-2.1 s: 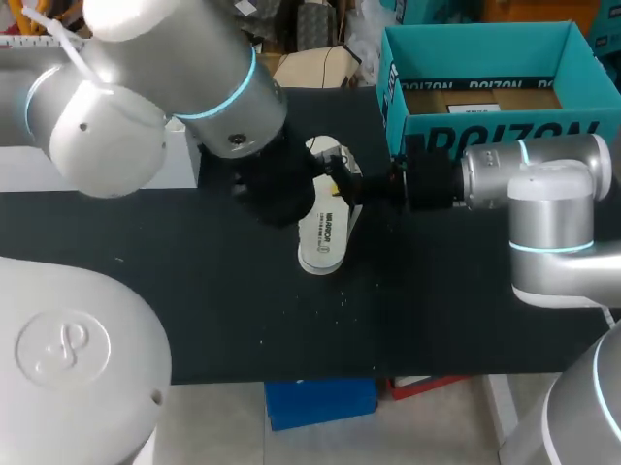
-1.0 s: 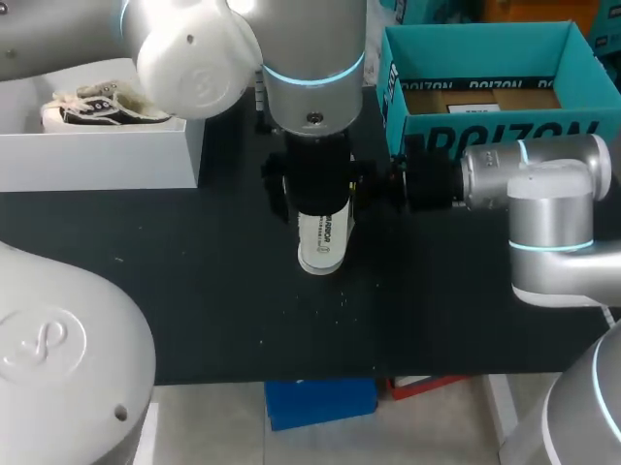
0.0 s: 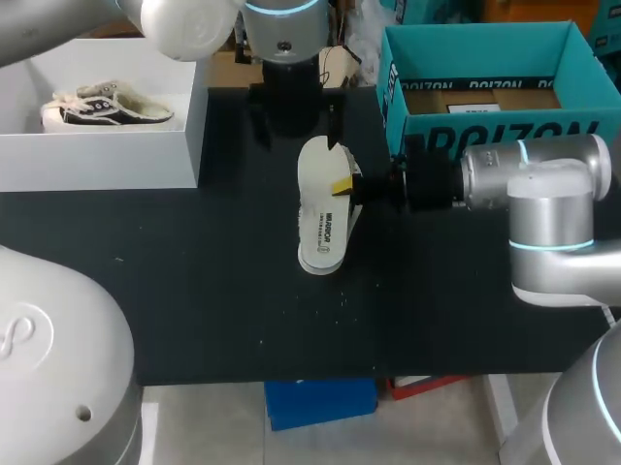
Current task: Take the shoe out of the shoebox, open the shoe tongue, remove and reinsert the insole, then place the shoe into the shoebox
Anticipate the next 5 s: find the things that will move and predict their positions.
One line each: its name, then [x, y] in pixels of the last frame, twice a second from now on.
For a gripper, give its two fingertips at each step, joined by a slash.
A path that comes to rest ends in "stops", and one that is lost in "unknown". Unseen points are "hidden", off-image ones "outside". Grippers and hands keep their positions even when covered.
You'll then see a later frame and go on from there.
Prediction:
robot's left gripper: [330, 146]/[277, 147] [335, 122]/[284, 123] [344, 113]/[294, 113] [349, 144]/[296, 145] [353, 192]/[296, 196] [352, 219]/[293, 229] [335, 214]/[278, 225] [314, 212]/[268, 228] [300, 216]/[267, 236] [276, 220]/[264, 245] [268, 214]/[265, 241]

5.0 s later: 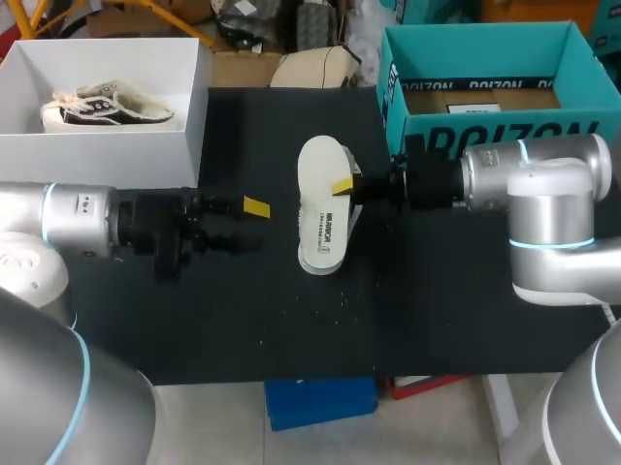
white insole: [324, 201] [324, 201] [324, 201] [324, 201] [325, 201] [323, 207] [311, 236] [291, 271] [276, 289] [275, 296] [275, 299]
robot's left gripper: [268, 214]/[265, 241] [281, 205]/[283, 230] [310, 199]/[309, 214] [323, 201]/[322, 209] [327, 202]/[326, 208] [327, 203]/[327, 204] [314, 234]/[313, 236] [292, 273]/[291, 276] [278, 288]/[277, 290] [277, 295]/[276, 298] [277, 296]/[276, 298]
robot's right gripper: [331, 191]/[331, 192] [331, 191]/[331, 192] [331, 191]/[331, 192] [331, 191]/[331, 192] [331, 191]/[331, 192] [332, 188]/[334, 194] [344, 179]/[364, 203] [352, 182]/[382, 201] [366, 210]/[400, 224] [387, 237]/[422, 249] [402, 242]/[439, 251]

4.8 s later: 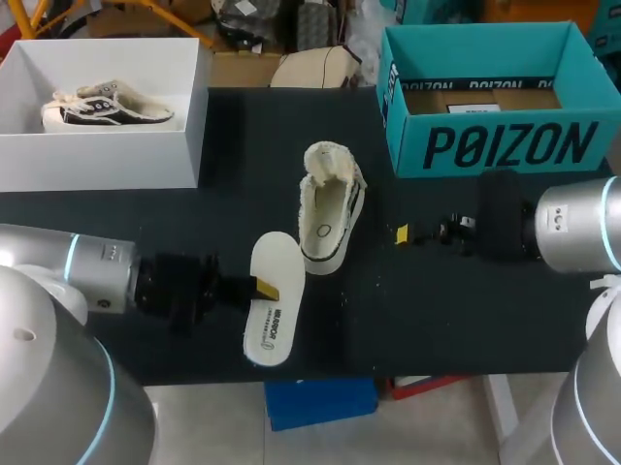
white insole: [275, 297] [276, 301] [278, 292] [281, 283] [287, 268] [300, 247] [311, 235] [319, 226] [325, 218] stops
robot's left gripper: [277, 296]/[276, 299] [279, 301]/[277, 303] [279, 291]/[277, 293] [283, 292]/[281, 294] [290, 266]/[288, 268] [303, 245]/[301, 247] [314, 238]/[312, 240] [322, 230]/[320, 231] [335, 221]/[325, 230] [324, 227]/[306, 243] [311, 245]/[308, 247]

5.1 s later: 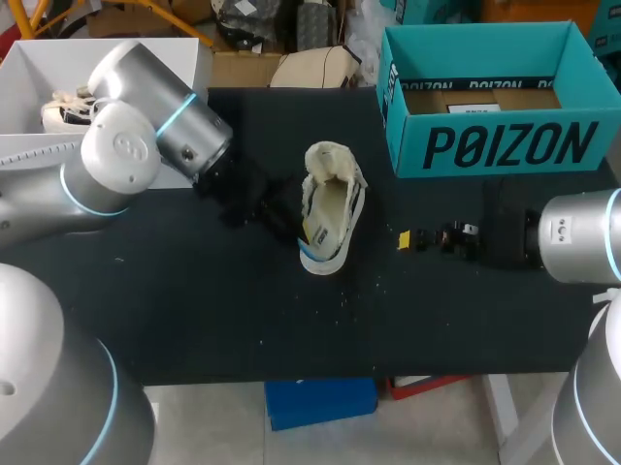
robot's left gripper: [310, 243]/[308, 245] [319, 230]/[316, 233] [324, 223]/[321, 225] [334, 230]/[321, 240] [318, 223]/[301, 232] [313, 239]/[313, 239] [327, 249]/[327, 249] [338, 237]/[338, 237] [310, 192]/[310, 192] [287, 143]/[287, 143] [307, 121]/[307, 121]

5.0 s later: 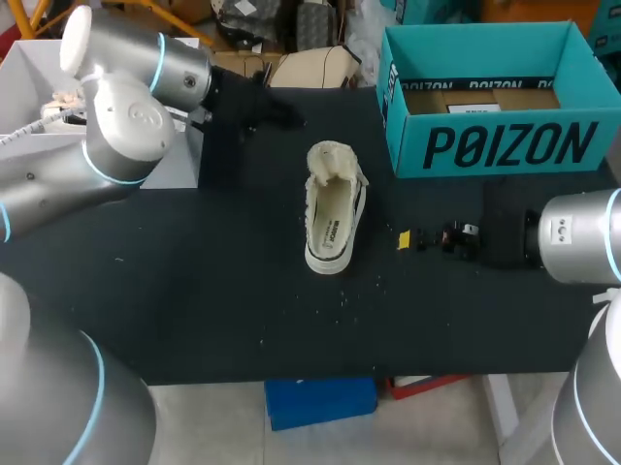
robot's left gripper: [307, 121]/[307, 121] [330, 126]/[330, 126] [342, 162]/[342, 162] [341, 173]/[341, 173] [336, 183]/[336, 183] [331, 193]/[331, 193] [340, 187]/[340, 187] [321, 174]/[321, 174] [323, 191]/[323, 191] [334, 191]/[334, 191] [326, 184]/[326, 184]

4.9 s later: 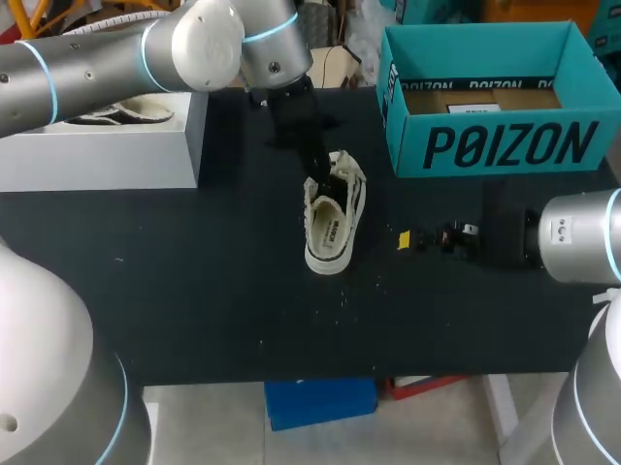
robot's left gripper: [328, 185]/[328, 185] [305, 175]/[300, 179] [297, 170]/[267, 203] [284, 160]/[261, 202] [236, 164]/[228, 208] [229, 169]/[222, 215] stops
robot's right gripper: [402, 242]/[439, 252] [402, 242]/[439, 252] [402, 242]/[439, 252] [402, 242]/[439, 252] [402, 242]/[439, 252] [402, 242]/[439, 252] [402, 242]/[439, 252] [402, 242]/[439, 252] [401, 242]/[439, 253] [364, 203]/[409, 215] [335, 191]/[383, 196]

